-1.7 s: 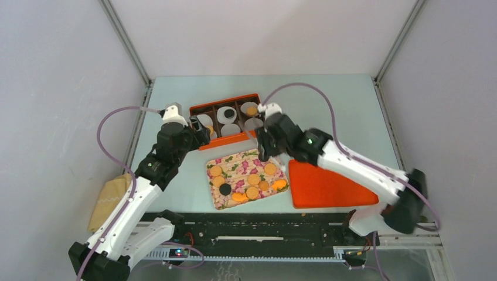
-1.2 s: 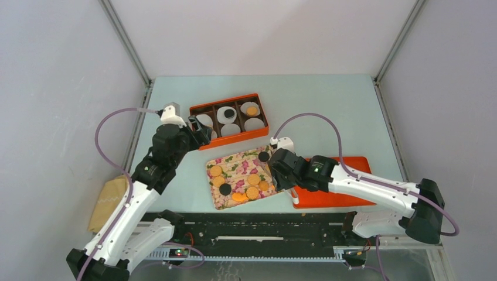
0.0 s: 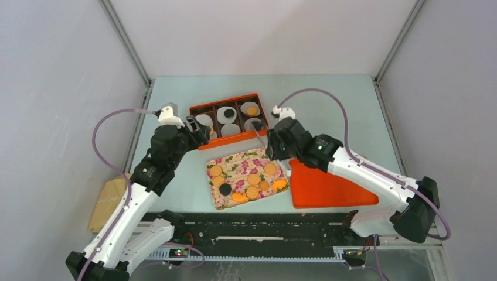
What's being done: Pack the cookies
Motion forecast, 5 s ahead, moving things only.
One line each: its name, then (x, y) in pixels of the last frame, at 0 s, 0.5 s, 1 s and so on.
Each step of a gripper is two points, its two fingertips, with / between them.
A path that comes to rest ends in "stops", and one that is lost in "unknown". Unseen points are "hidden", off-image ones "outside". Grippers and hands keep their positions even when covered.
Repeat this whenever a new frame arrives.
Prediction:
metal tongs: (272, 149) (270, 145) (267, 141) (267, 140) (266, 148) (279, 185) (283, 193) (284, 192) (279, 181) (258, 152) (249, 144)
orange round cookie: (270, 168) (270, 168) (270, 168) (270, 168) (270, 168) (270, 168) (270, 168) (271, 166) (263, 159) (240, 133) (233, 129)
robot's right gripper: (268, 152)/(277, 149) (262, 144)/(270, 143) (263, 143)/(271, 141) (264, 144)/(274, 141) (260, 146)/(272, 142) (277, 198)/(287, 193) (279, 198)/(290, 194) (282, 195)/(291, 192) (279, 189)/(288, 187) (254, 153)/(262, 150) (246, 146)/(253, 144)

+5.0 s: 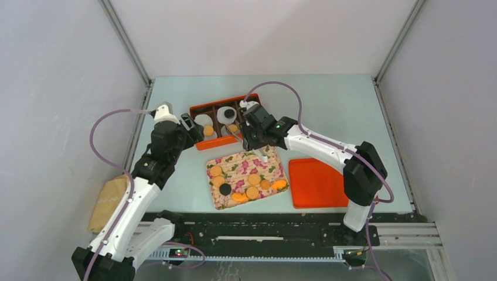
metal tongs: (249, 144) (247, 142) (245, 141) (246, 138) (254, 173) (275, 194) (276, 195) (255, 153) (234, 124) (235, 138) (231, 146)
orange round cookie: (254, 179) (254, 179) (254, 179) (254, 179) hidden (257, 177) (258, 177) (235, 135) (216, 111) (214, 129) (209, 134)
robot's left gripper: (186, 133)/(201, 127) (187, 133)/(202, 126) (189, 132)/(204, 126) (190, 131)/(206, 125) (191, 131)/(206, 125) (190, 130)/(205, 124) (190, 130)/(204, 124) (188, 132)/(203, 126) (175, 123)/(190, 114) (183, 127)/(196, 118) (182, 124)/(195, 115)
robot's right gripper: (246, 146)/(254, 143) (244, 146)/(251, 143) (242, 146)/(251, 142) (242, 142)/(251, 138) (251, 179)/(259, 173) (271, 198)/(281, 192) (273, 199)/(282, 195) (255, 159)/(263, 156) (225, 125)/(232, 122) (235, 141)/(241, 138) (230, 148)/(236, 144)

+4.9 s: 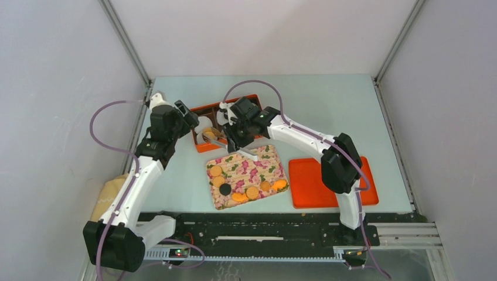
metal tongs: (231, 146) (229, 143) (228, 141) (227, 141) (226, 133) (224, 131) (224, 134) (224, 140) (223, 139) (223, 133) (222, 139)
robot's right gripper: (230, 150)/(237, 146) (225, 142)/(231, 139) (223, 146)/(230, 142) (222, 148)/(230, 143) (223, 139)/(231, 134) (221, 135)/(229, 131) (223, 140)/(231, 136) (222, 147)/(229, 143) (223, 144)/(227, 141) (220, 134)/(225, 132) (222, 147)/(228, 143)

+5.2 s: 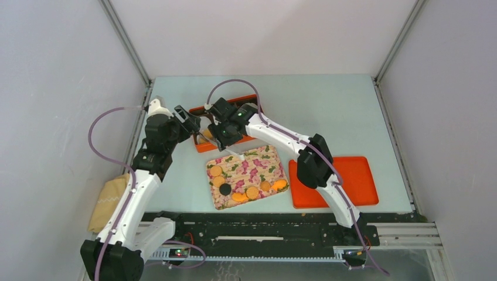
metal tongs: (222, 144) (222, 143) (223, 142) (220, 136) (223, 132) (226, 141) (228, 137) (226, 137) (224, 141) (221, 142) (227, 139)
robot's right gripper: (221, 149)/(230, 144) (221, 148)/(228, 144) (221, 147)/(226, 144) (217, 139)/(222, 137) (223, 141)/(227, 139) (222, 145)/(226, 142) (225, 140)/(229, 137) (223, 138)/(227, 136) (222, 147)/(225, 144) (220, 149)/(224, 146) (222, 143)/(226, 141)

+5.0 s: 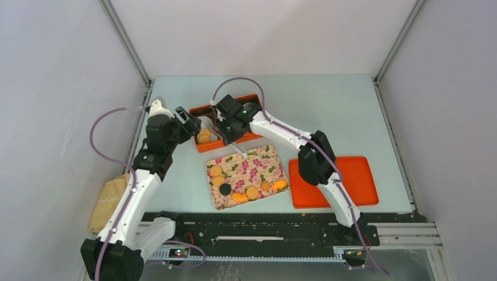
metal tongs: (228, 139) (264, 124) (300, 122) (302, 126) (290, 123) (241, 118) (233, 130) (225, 132) (223, 138) stops
robot's left gripper: (185, 128)/(199, 120) (185, 128)/(198, 120) (197, 131)/(209, 124) (197, 133)/(209, 126) (199, 138)/(211, 130) (181, 122)/(195, 111) (176, 118)/(191, 107) stops
robot's right gripper: (225, 144)/(230, 141) (269, 108)/(274, 107) (301, 125)/(305, 125) (299, 134)/(303, 135) (285, 128)/(289, 128) (237, 126)/(242, 124) (230, 134)/(238, 130) (220, 141)/(229, 137) (221, 146)/(231, 141) (220, 147)/(228, 143) (220, 143)/(226, 141)

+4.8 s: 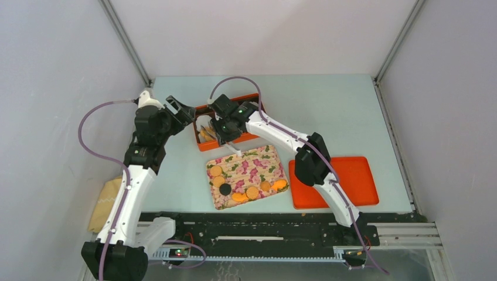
metal tongs: (221, 140) (218, 136) (218, 136) (218, 136) (218, 137) (220, 137) (218, 132) (220, 129) (219, 128) (217, 128) (226, 120)
orange round cookie: (207, 132) (207, 134) (208, 131) (207, 130) (207, 130) (208, 130) (204, 123) (207, 120) (206, 120) (203, 122) (203, 123)
robot's right gripper: (221, 144)/(227, 142) (217, 141)/(222, 139) (217, 142)/(225, 139) (218, 141)/(227, 137) (218, 143)/(227, 139) (221, 143)/(228, 140) (216, 135)/(224, 132) (218, 132)/(225, 130) (217, 131)/(224, 129) (216, 132)/(225, 129) (227, 129)/(229, 129)

